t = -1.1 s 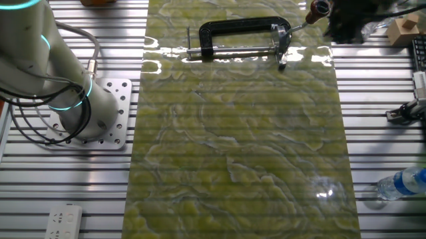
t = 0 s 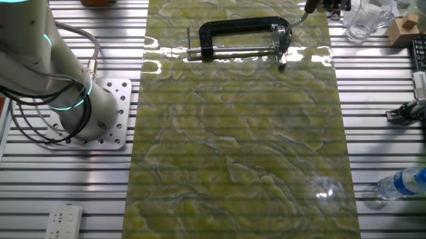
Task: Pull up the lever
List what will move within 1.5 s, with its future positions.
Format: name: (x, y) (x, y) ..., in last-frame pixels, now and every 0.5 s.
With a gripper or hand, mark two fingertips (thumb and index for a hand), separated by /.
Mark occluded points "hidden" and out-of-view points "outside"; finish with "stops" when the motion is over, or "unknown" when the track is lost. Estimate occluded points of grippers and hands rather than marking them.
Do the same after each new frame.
black robot hand: (335, 17)/(319, 9) (334, 17)/(317, 6) (333, 13)/(321, 14) (330, 8)/(326, 27)
gripper: (319, 10)/(319, 10) (318, 6)/(318, 6) (321, 16)/(321, 16) (328, 33)/(328, 33)

